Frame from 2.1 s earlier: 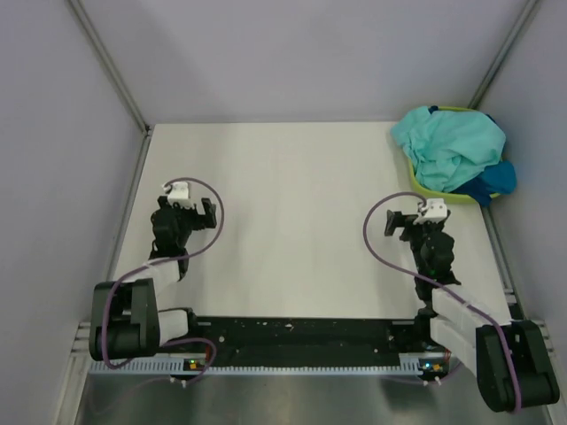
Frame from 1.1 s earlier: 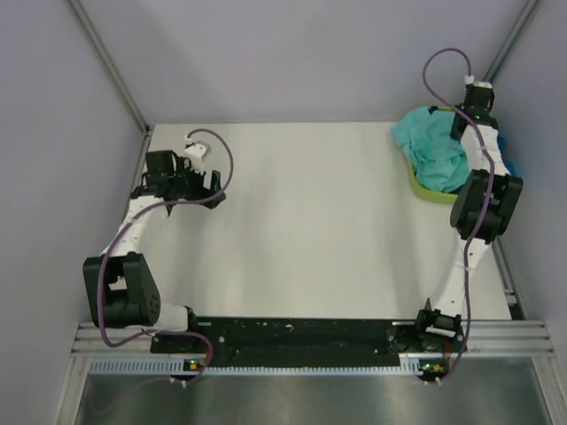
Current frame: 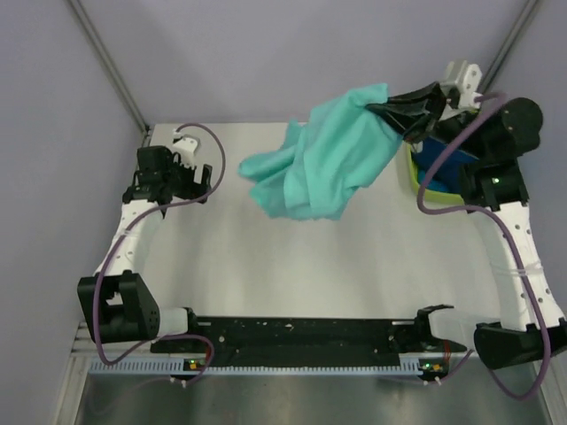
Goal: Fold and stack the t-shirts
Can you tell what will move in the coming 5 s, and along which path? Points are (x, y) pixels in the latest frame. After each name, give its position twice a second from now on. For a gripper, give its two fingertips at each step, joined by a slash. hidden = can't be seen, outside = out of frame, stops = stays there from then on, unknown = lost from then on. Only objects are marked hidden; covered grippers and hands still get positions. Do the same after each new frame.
turquoise t-shirt: (326, 159) (323, 224) (323, 226) (322, 225) (315, 204) (310, 187) (320, 244) (317, 251) (317, 251) (314, 247) (291, 223)
robot's left gripper: (182, 180)/(210, 189) (179, 177)/(207, 187) (257, 198)/(267, 220) (284, 206)/(288, 229) (264, 177)/(264, 177) (189, 169)/(189, 169) (188, 226)/(205, 242) (237, 192)/(250, 208) (308, 179)/(321, 191) (300, 198)/(307, 205) (276, 161)/(276, 161)
robot's right gripper: (366, 100)/(367, 98) (317, 148)/(338, 140) (357, 227)/(378, 226) (353, 265)/(362, 266) (373, 196)/(373, 196) (414, 157)/(414, 156) (361, 181)/(367, 179) (379, 218)/(406, 218) (383, 277)/(413, 287) (383, 294)/(400, 300) (384, 226)/(385, 226)

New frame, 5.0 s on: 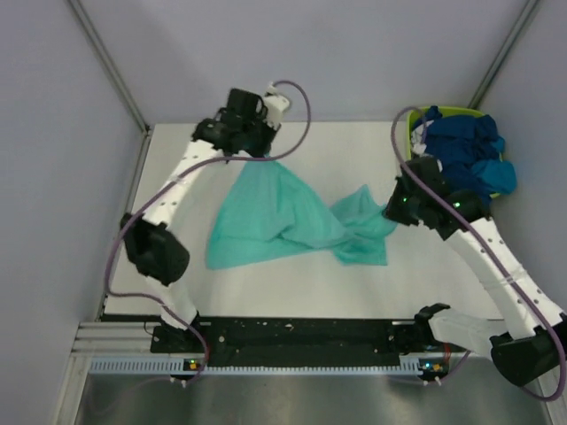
turquoise t-shirt: (290, 221) (320, 198) (313, 228) (304, 180) (299, 107) (296, 177) (294, 235) stops
robot's left gripper: (269, 150)/(269, 150) (170, 162)/(170, 162) (177, 161)/(177, 161) (190, 94)/(190, 94) (187, 110)/(187, 110) (199, 230)/(199, 230) (203, 234)/(203, 234) (197, 240)/(197, 240) (192, 265)/(192, 265) (190, 249)/(194, 251) (186, 239)/(193, 244)
robot's right gripper: (386, 213)/(387, 213) (464, 166)/(464, 166) (436, 150)/(437, 150) (376, 83)/(376, 83) (394, 106)/(394, 106) (371, 248)/(372, 248) (364, 246)/(365, 246) (363, 247)/(363, 247) (367, 256)/(367, 256) (362, 252)/(364, 252) (374, 250)/(390, 252)

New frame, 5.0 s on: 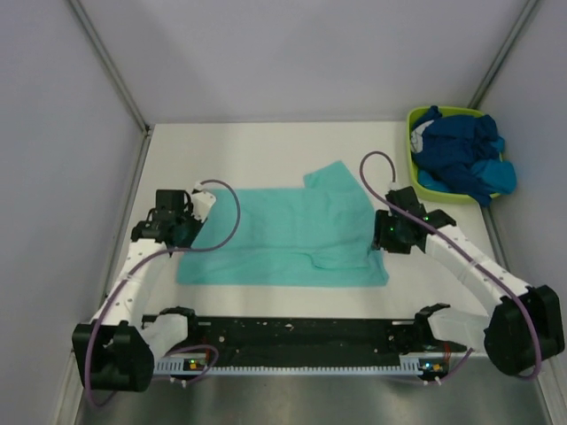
turquoise t-shirt: (290, 234) (291, 235) (292, 242) (291, 242) (291, 242) (291, 242) (289, 246) (285, 260) (285, 261) (285, 261) (287, 256)
robot's left gripper: (185, 237)/(190, 240) (184, 269)/(191, 275) (172, 264)/(187, 280) (182, 199)/(199, 210) (194, 188)/(212, 191) (211, 195)/(214, 195) (206, 198)/(206, 198) (198, 236)/(198, 236) (190, 233)/(201, 242) (199, 220)/(200, 221) (196, 246)/(198, 247)
robot's right gripper: (373, 247)/(389, 250) (380, 280)/(384, 281) (377, 284)/(398, 292) (346, 165)/(369, 163) (338, 173)/(356, 170) (343, 175)/(343, 175) (351, 185)/(352, 185) (369, 252)/(369, 252) (361, 259)/(368, 259) (367, 232)/(386, 233) (376, 242)/(384, 243)

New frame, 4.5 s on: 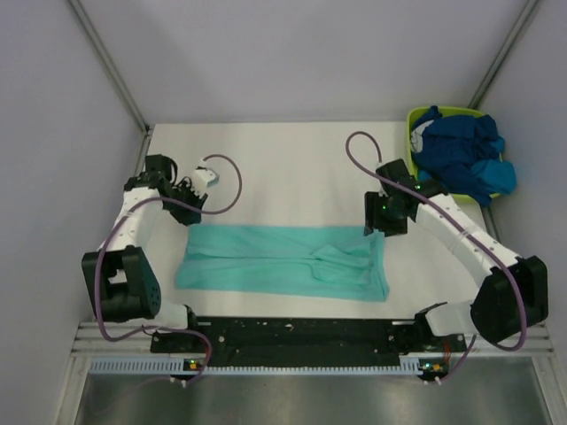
turquoise t-shirt: (285, 261) (287, 256) (288, 251) (289, 249) (288, 244) (286, 233) (299, 228) (301, 226) (305, 222) stops
robot's left gripper: (199, 220)/(200, 221) (196, 246)/(198, 247) (196, 235)/(206, 244) (192, 210)/(205, 218) (200, 232)/(200, 232) (218, 280)/(219, 283) (225, 271)/(228, 287) (243, 279)/(243, 294) (262, 289)/(257, 309) (261, 278)/(259, 301) (260, 279)/(258, 302)
robot's right gripper: (367, 233)/(386, 234) (375, 242)/(384, 243) (372, 215)/(386, 215) (381, 237)/(398, 241) (386, 273)/(387, 274) (360, 176)/(361, 176) (351, 158)/(361, 161) (344, 160)/(344, 160) (343, 144)/(352, 147) (298, 149)/(298, 149) (325, 168)/(326, 168)

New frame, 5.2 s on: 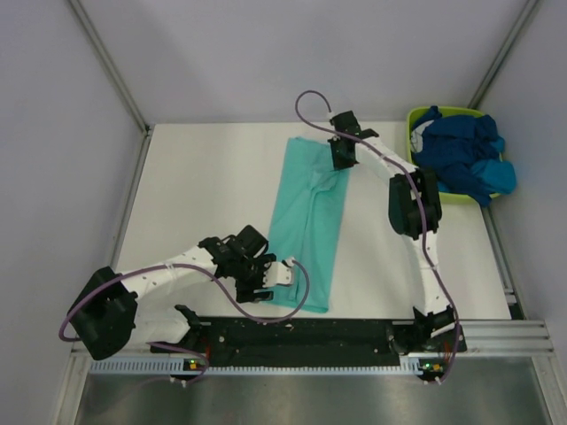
turquoise t-shirt: (307, 224) (307, 224) (307, 223) (308, 223) (308, 223) (307, 226) (308, 220) (308, 210) (307, 205) stops
robot's left gripper: (260, 279)/(258, 302) (259, 279)/(257, 301) (258, 279)/(256, 302) (259, 274)/(254, 300) (271, 284)/(261, 310) (264, 298)/(264, 299) (270, 281)/(270, 281) (282, 218)/(282, 218) (283, 203)/(283, 203) (264, 157)/(272, 165) (275, 232)/(276, 252)
robot's right gripper: (338, 168)/(339, 168) (312, 157)/(313, 157) (326, 190)/(327, 190) (333, 229)/(341, 220) (332, 320)/(323, 300) (317, 301)/(317, 300) (327, 277)/(327, 276) (334, 227)/(334, 226) (333, 212)/(333, 211) (343, 171)/(347, 165) (331, 250)/(331, 235)

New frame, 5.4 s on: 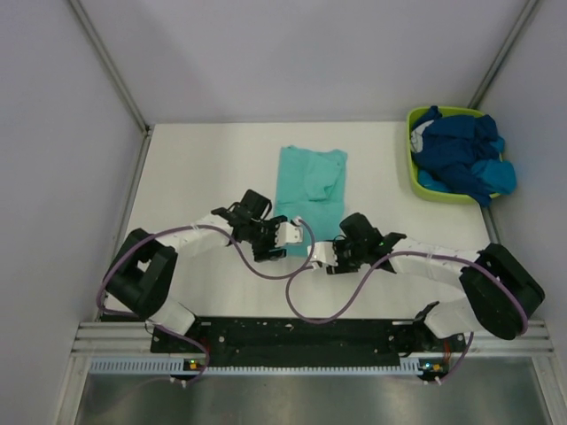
turquoise t-shirt: (307, 205) (307, 207) (303, 222) (300, 238) (303, 229) (306, 219) (306, 214) (306, 214) (294, 218) (242, 232) (197, 245)
robot's left gripper: (278, 239)/(277, 259) (278, 248)/(278, 248) (267, 264)/(267, 264) (261, 253)/(261, 253) (276, 201)/(276, 201) (285, 190)/(285, 190) (273, 148)/(284, 157) (261, 192)/(279, 197) (279, 211)/(280, 211) (236, 223)/(236, 223) (162, 241)/(162, 241)
robot's right gripper: (336, 265)/(335, 252) (335, 259)/(335, 259) (336, 275)/(335, 274) (337, 252)/(337, 251) (343, 206)/(343, 206) (345, 197)/(345, 197) (346, 170)/(354, 165) (344, 195)/(361, 195) (348, 207)/(365, 207) (352, 199)/(371, 199) (354, 201)/(373, 199)

